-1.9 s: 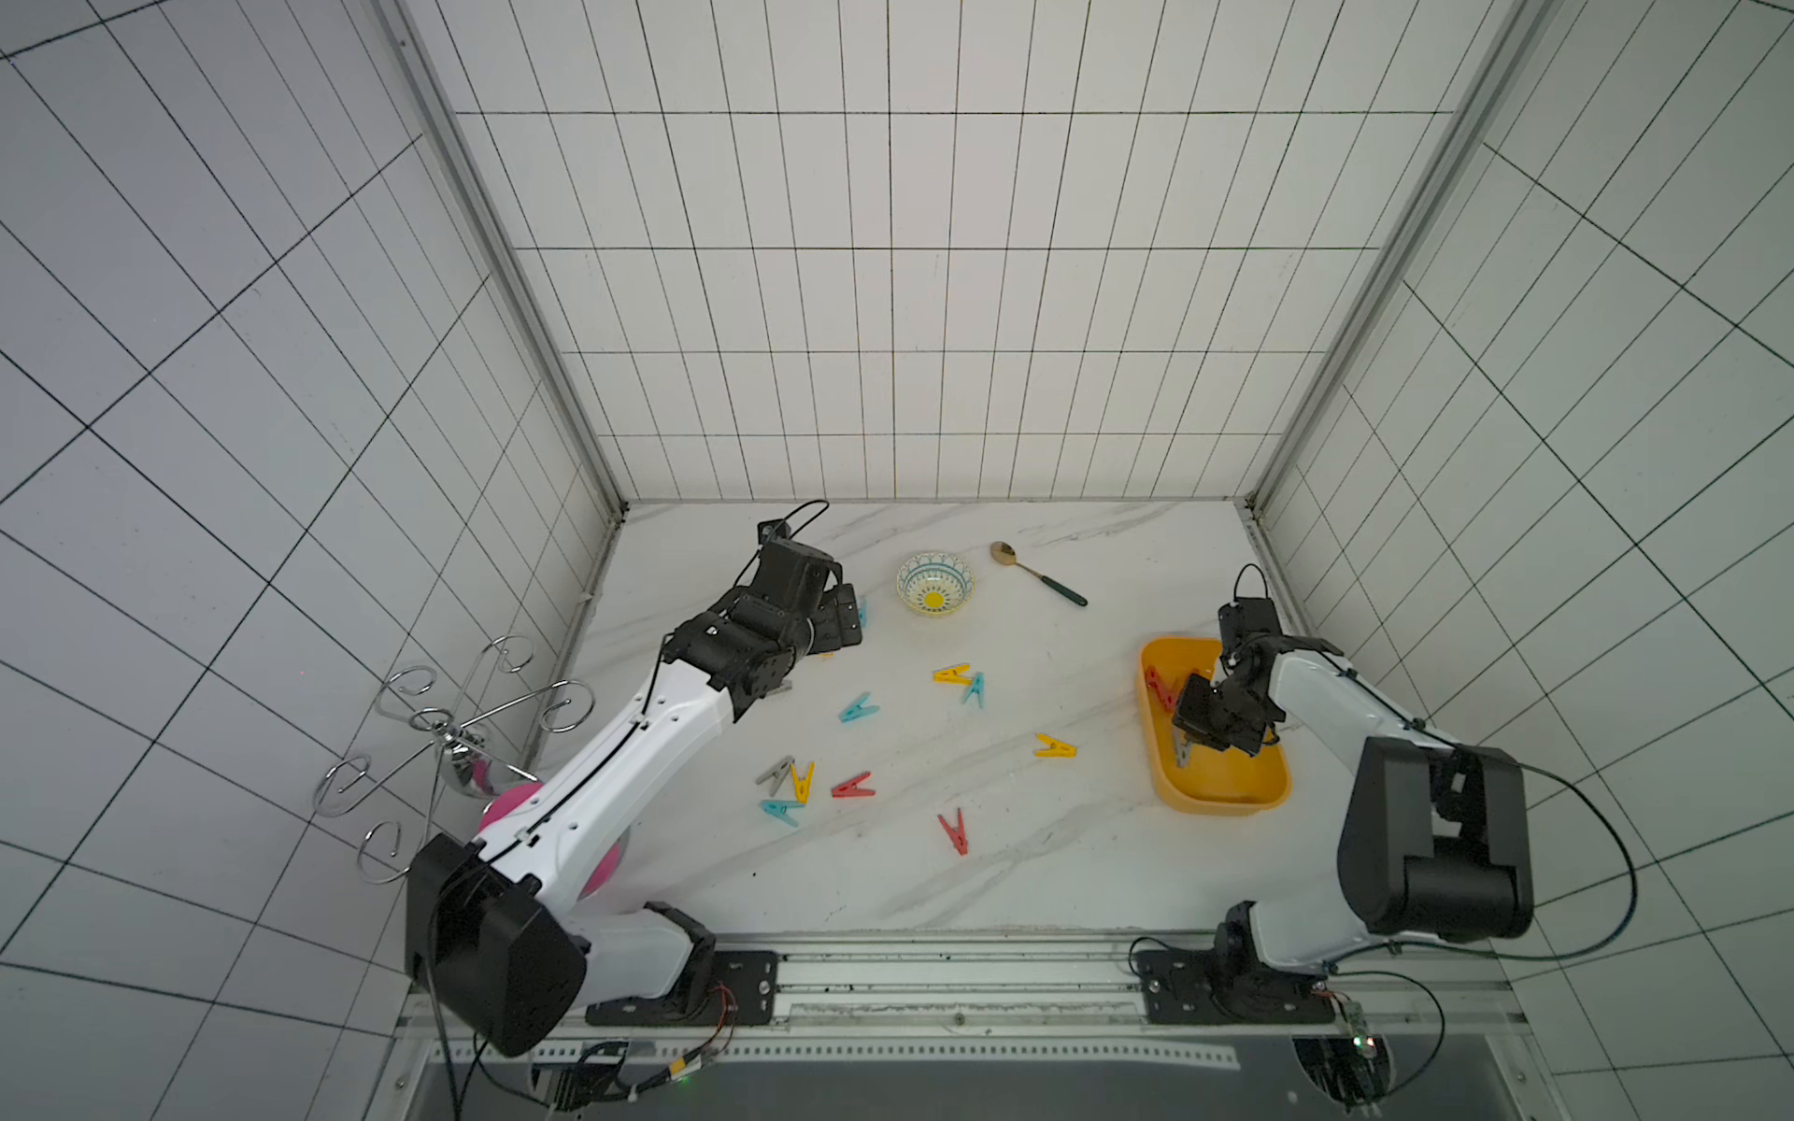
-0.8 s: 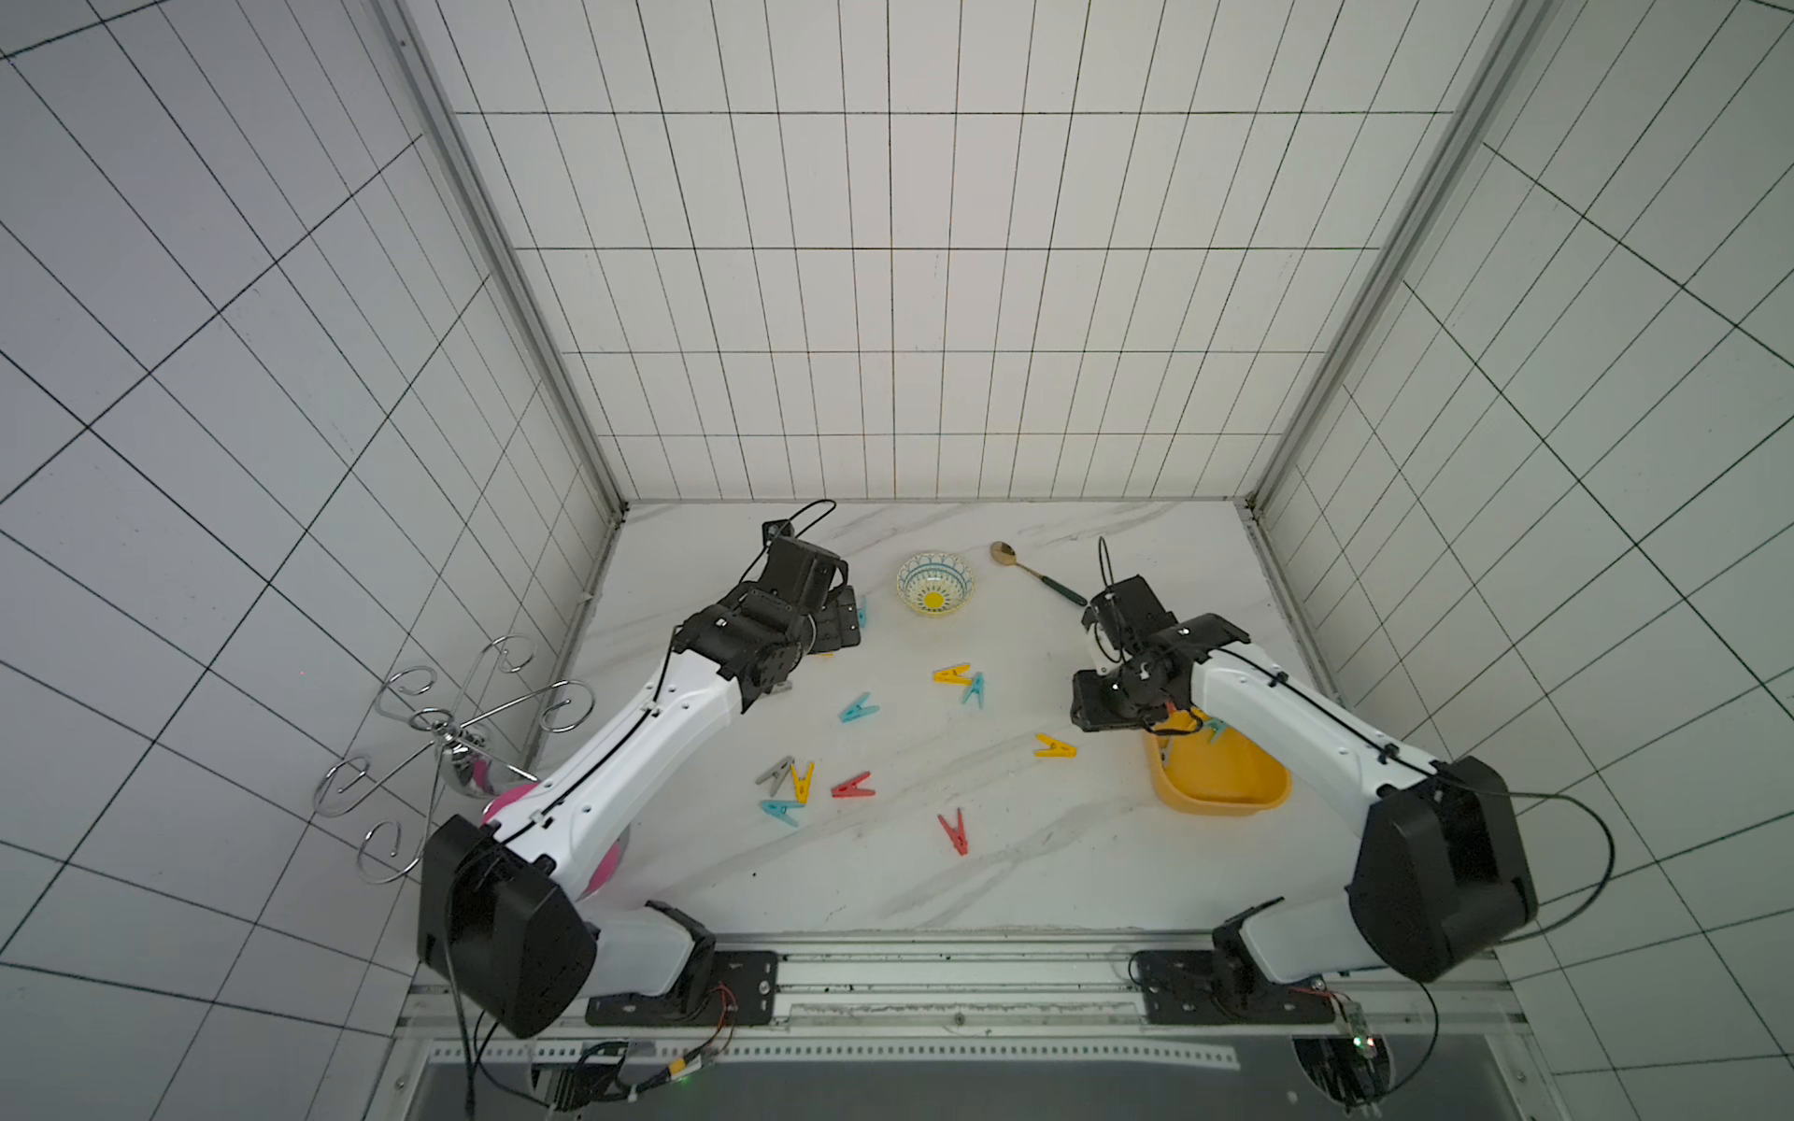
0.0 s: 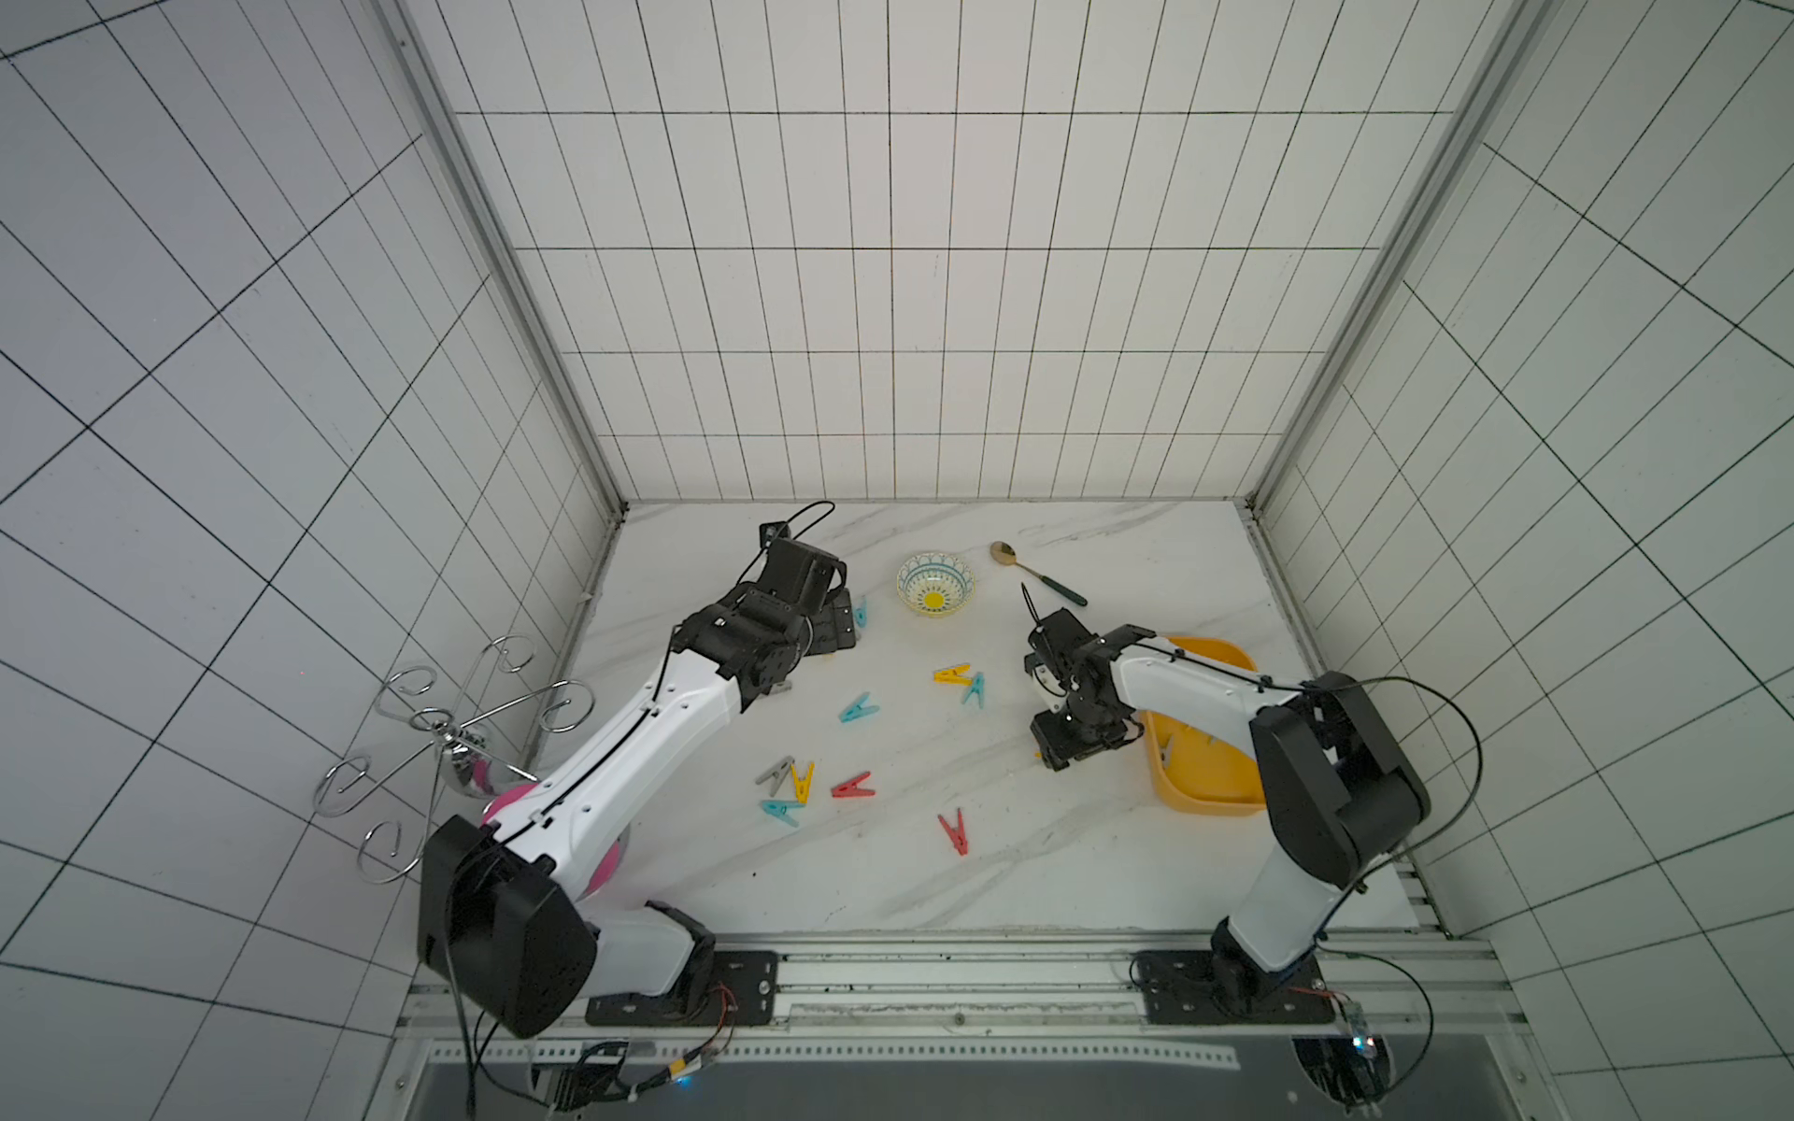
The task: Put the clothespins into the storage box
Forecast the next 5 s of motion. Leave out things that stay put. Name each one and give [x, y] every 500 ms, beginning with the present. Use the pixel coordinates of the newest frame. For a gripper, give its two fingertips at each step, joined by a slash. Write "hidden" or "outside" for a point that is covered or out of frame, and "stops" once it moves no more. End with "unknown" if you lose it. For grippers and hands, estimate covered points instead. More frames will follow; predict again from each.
yellow clothespin: hidden [1060, 745] [1142, 717] [1196, 713] [1194, 719] [1195, 720] [1200, 720] [1200, 720] hidden hidden hidden
right gripper: [1057, 759]/[1048, 740] [1057, 754]/[1051, 740] [1139, 717]/[1139, 705] [1205, 716]/[1210, 701] [1213, 697]/[1220, 680] [1212, 677]/[1221, 660] [1184, 679]/[1191, 661] [1076, 680]/[1075, 658] [989, 716]/[986, 693] [977, 709]/[975, 687] [971, 700]/[968, 686]

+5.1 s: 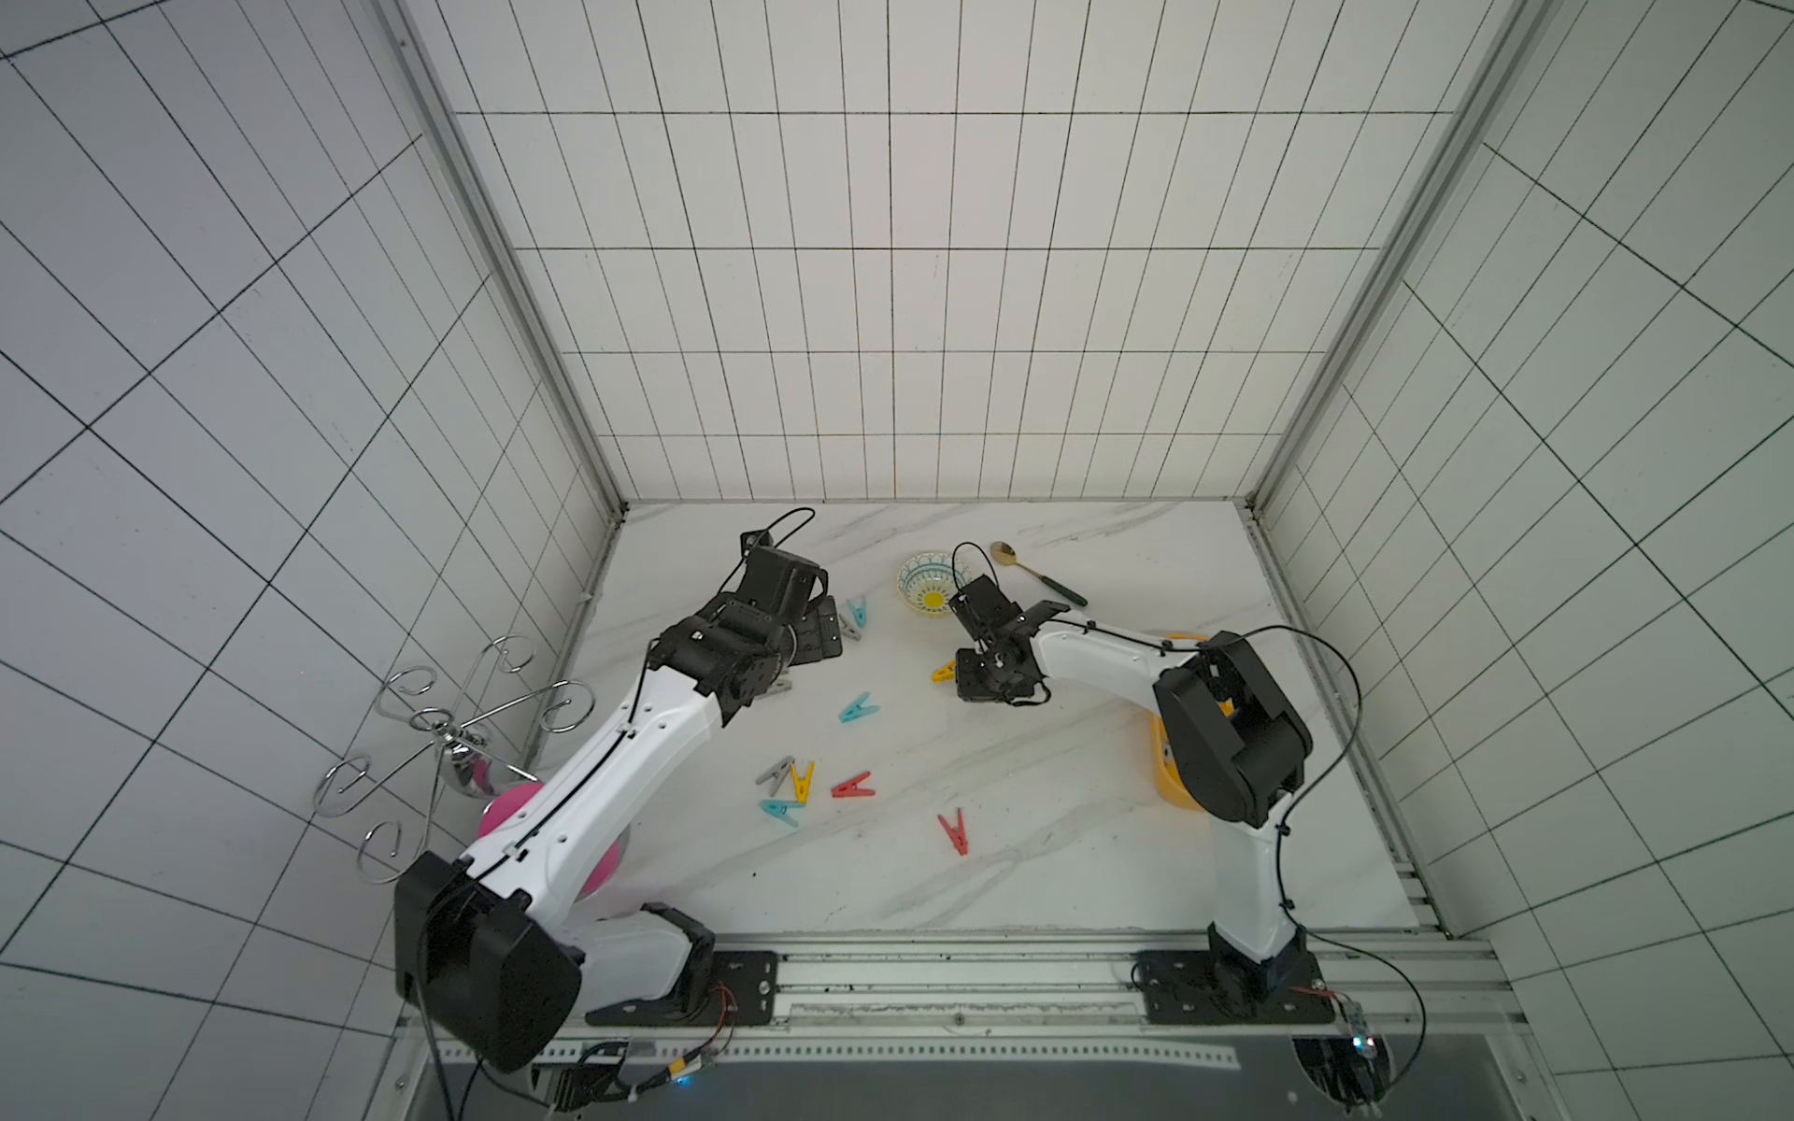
yellow storage box: [1222, 723] [1222, 723] [1222, 723] [1222, 723] [1222, 723] [1209, 722] [1151, 715] [1116, 703] stops
yellow clothespin: hidden hidden [1200, 720] hidden hidden [1187, 720] [1131, 718] [1096, 709] stops
grey clothespin: [1172, 745] [1172, 745] [1172, 745] [1172, 745] [1172, 745] [1162, 745] [1120, 742] [1102, 740] stops
right gripper: [970, 698]/[967, 687] [992, 701]/[992, 689] [1065, 687]/[1065, 675] [1132, 704]/[1134, 693] [1180, 713]/[1183, 701] [1158, 703]/[1161, 686] [1090, 698]/[1090, 681] [1071, 684]/[1071, 667] [1064, 677]/[1064, 657] [1055, 668]/[1053, 646] [972, 685]/[972, 663]

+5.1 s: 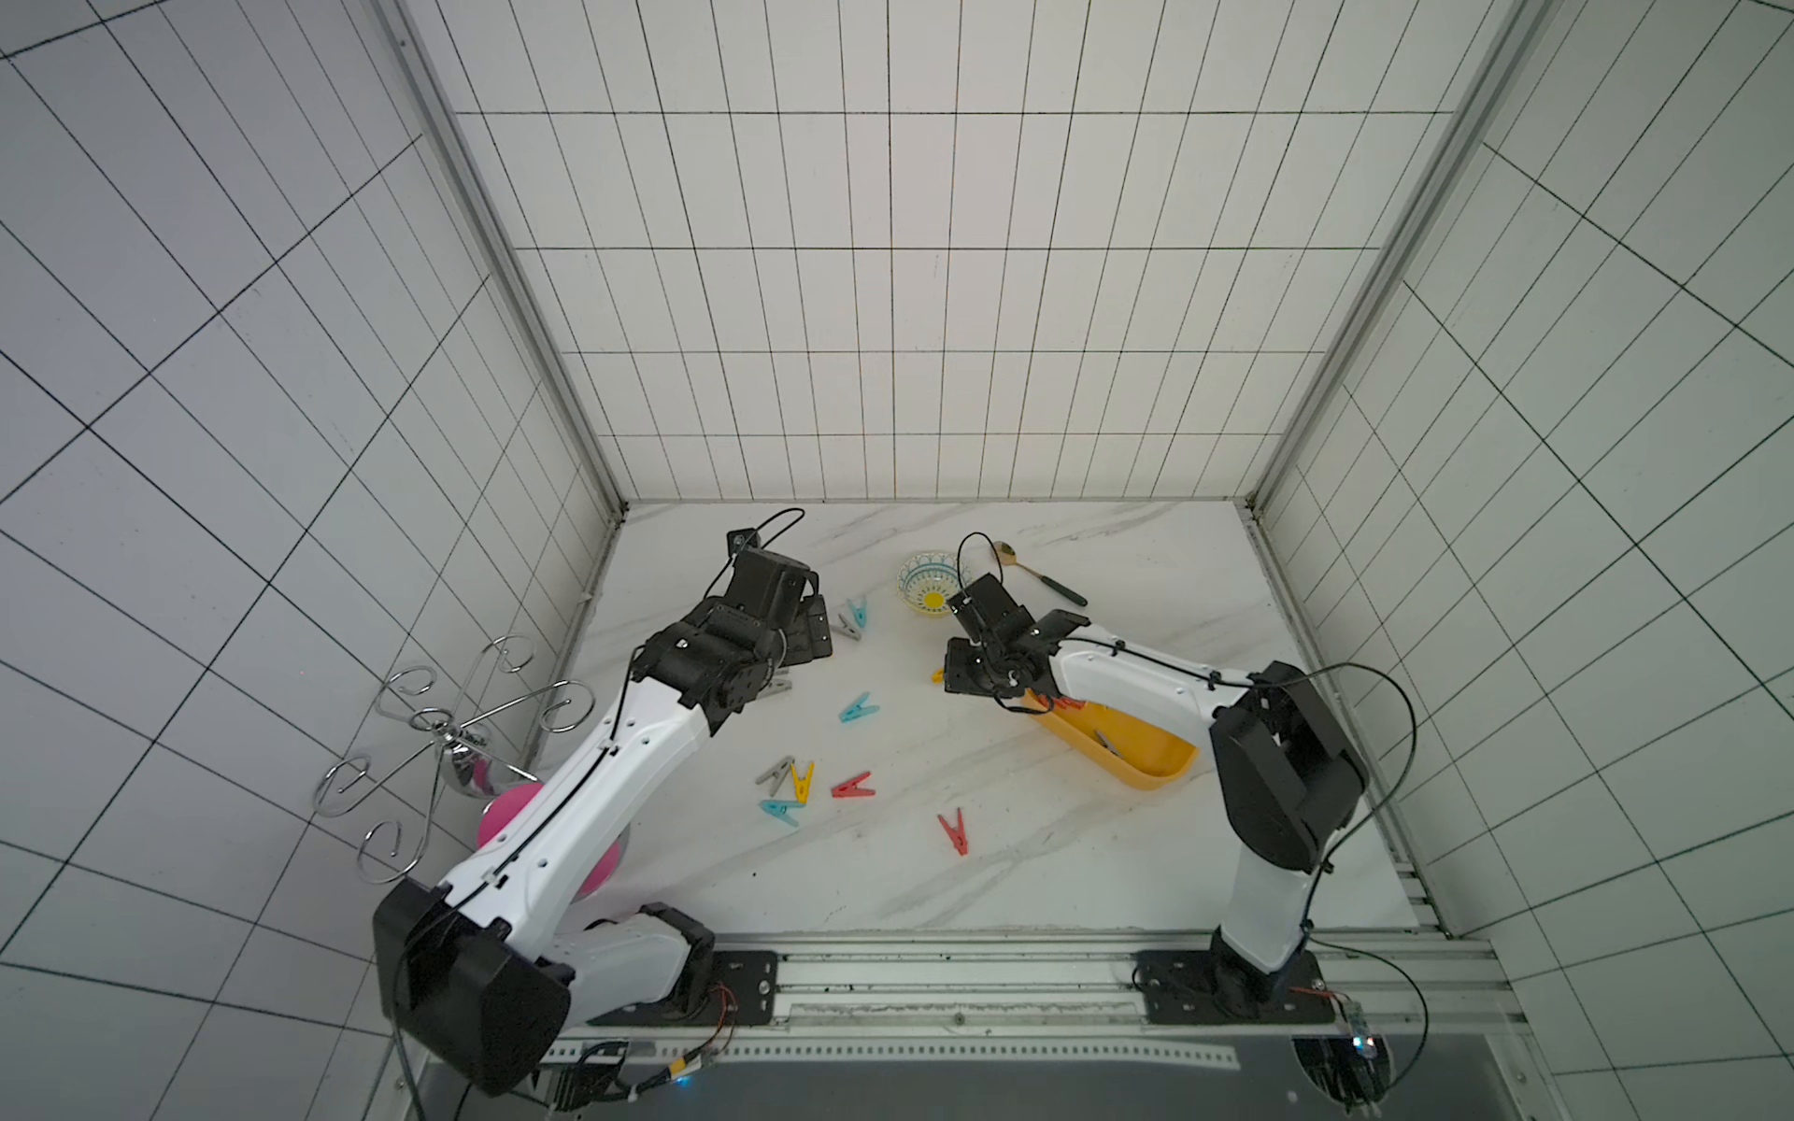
yellow clothespin: [950, 670] [949, 671] [946, 673] [955, 678] [970, 687] hidden hidden hidden [1141, 712] stops
right gripper: [953, 689]/[953, 667] [936, 675]/[946, 661] [937, 674]/[947, 665] [948, 677]/[956, 671] [1018, 682]/[1026, 676] [1112, 691]/[1122, 685] [1099, 729]/[1108, 721] [1029, 780]/[1027, 766] [968, 827]/[959, 807] [951, 849]/[951, 828] [965, 831]/[965, 820]

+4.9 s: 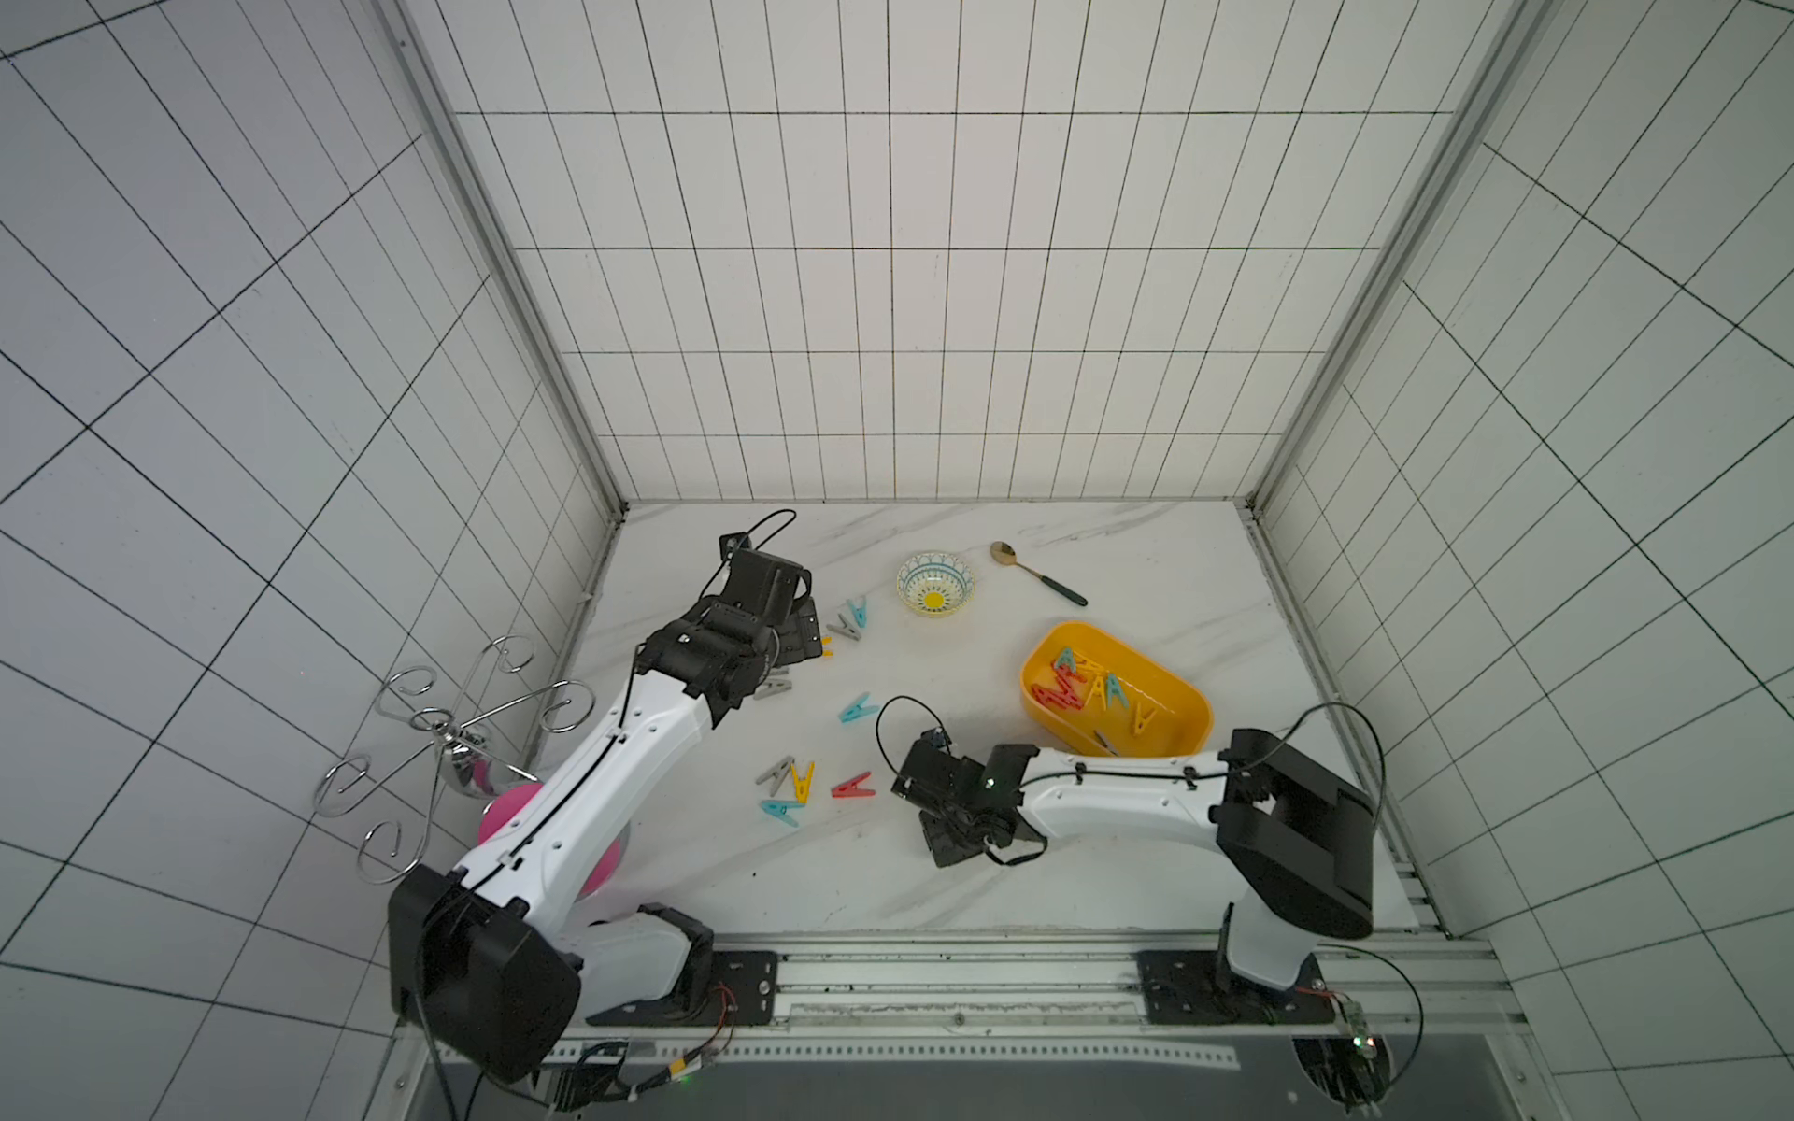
left gripper: [807, 633]/[810, 656] [807, 633]/[810, 656] [810, 633]/[812, 656] [812, 633]/[815, 656] [813, 633]/[816, 656] [799, 630]/[803, 652] [775, 624]/[782, 647] stops
right gripper: [953, 846]/[953, 835] [1014, 769]/[1011, 758] [1116, 722]/[1120, 714] [1140, 721]/[1153, 713] [1032, 757]/[1030, 741] [944, 784]/[932, 764] [886, 800]/[873, 781] [876, 800]/[864, 782] [897, 788]/[889, 773] [1026, 720]/[1018, 703] [976, 749]/[965, 731]

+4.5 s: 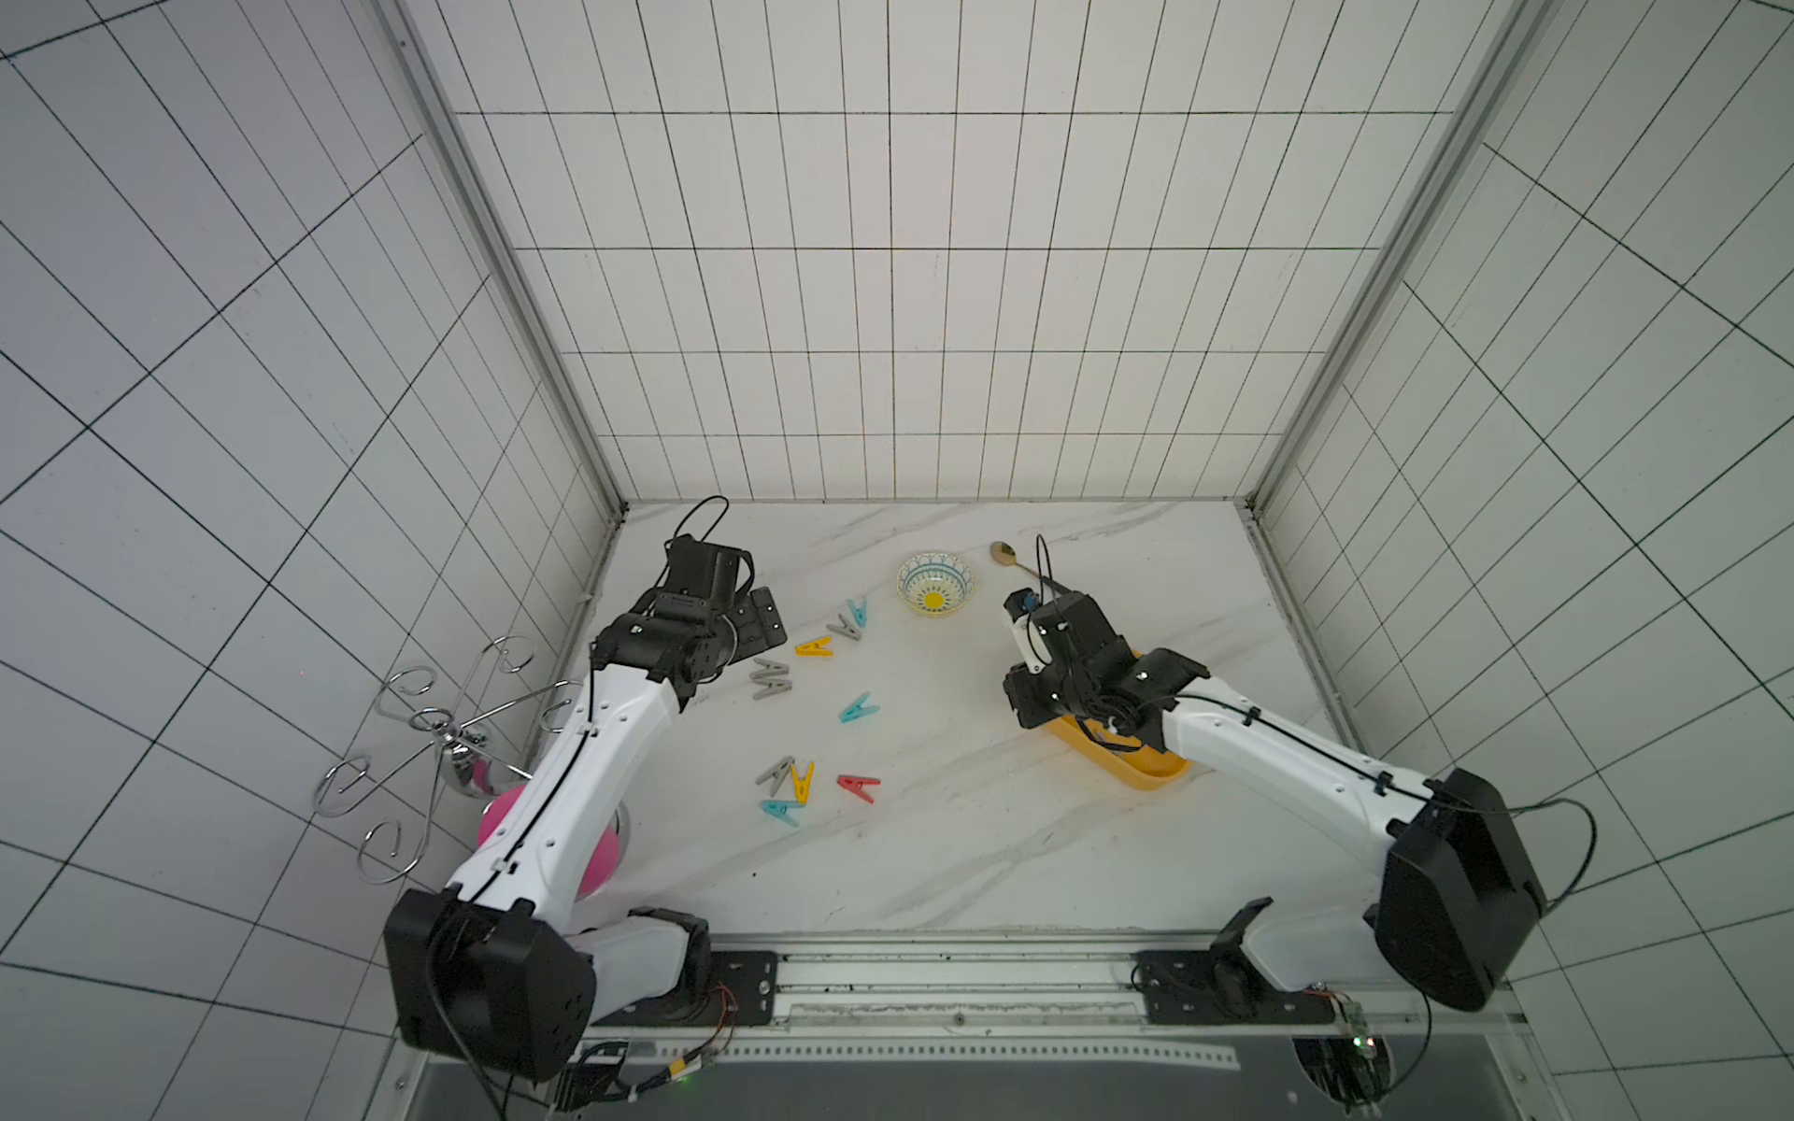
right gripper: [1026, 720]/[1018, 703] [976, 749]/[965, 731] [926, 778]/[913, 759] [883, 803]/[870, 784] [871, 812]/[859, 792] [864, 809]/[857, 796] [867, 806]/[860, 791] [871, 804]/[863, 785] [864, 803]/[859, 787] [863, 792]/[861, 780] [957, 753]/[954, 742]

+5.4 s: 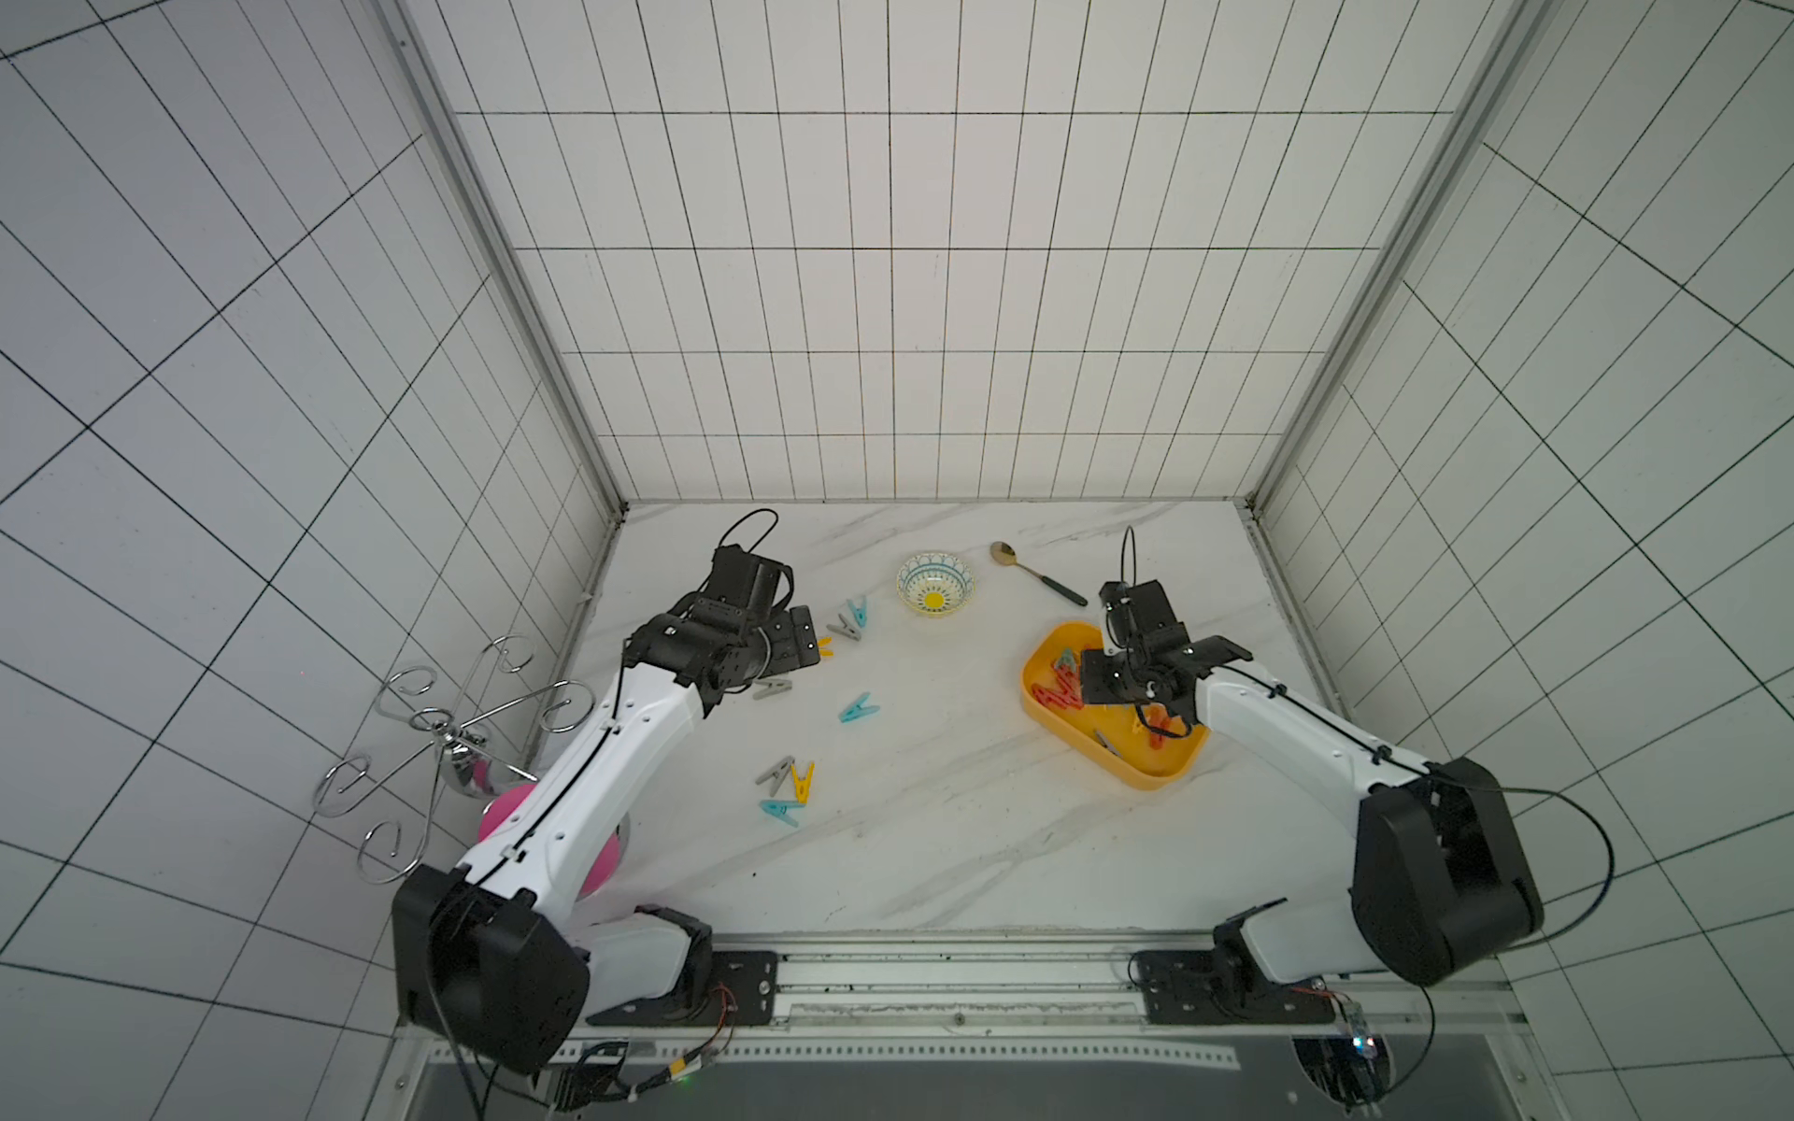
yellow storage box: [1116, 703] [1116, 703] [1116, 703] [1116, 703] [1101, 701] [1029, 698] [1001, 696] stops
yellow clothespin: [1096, 709] [1096, 709] [1096, 709] [1096, 709] [1081, 705] [1011, 706] [986, 704] stops
light blue clothespin: [1068, 661] [1068, 661] [1068, 661] [1068, 661] [1053, 659] [1003, 654] [986, 651] stops
yellow clothespin: [1141, 712] hidden [1141, 712] [1141, 712] [1126, 710] [1056, 714] [1029, 715] stops
red clothespin: [1158, 729] [1158, 729] [1158, 729] [1158, 729] [1143, 724] [1075, 732] [1044, 739] stops
red clothespin: hidden hidden [1110, 692] [1110, 692] [1095, 690] [1034, 698] [1011, 703] stops
grey clothespin: [1102, 740] [1102, 740] [1102, 740] [1102, 740] [1087, 738] [1012, 737] [977, 737] stops
left gripper: [804, 642]/[810, 664] [818, 647]/[824, 670] [818, 647]/[824, 670] [818, 647]/[824, 670] [816, 647]/[822, 670] [813, 656]/[819, 679] [847, 690]/[848, 712] [862, 705]/[864, 728] [861, 702]/[867, 721] [858, 698]/[866, 709] [860, 698]/[866, 707]
right gripper: [1093, 701]/[1090, 689] [1110, 720]/[1107, 703] [1127, 698]/[1127, 678] [1159, 698]/[1161, 678] [1165, 698]/[1168, 678] [1101, 718]/[1099, 698] [1080, 732]/[1075, 712] [1102, 719]/[1098, 700] [1116, 712]/[1113, 692] stops

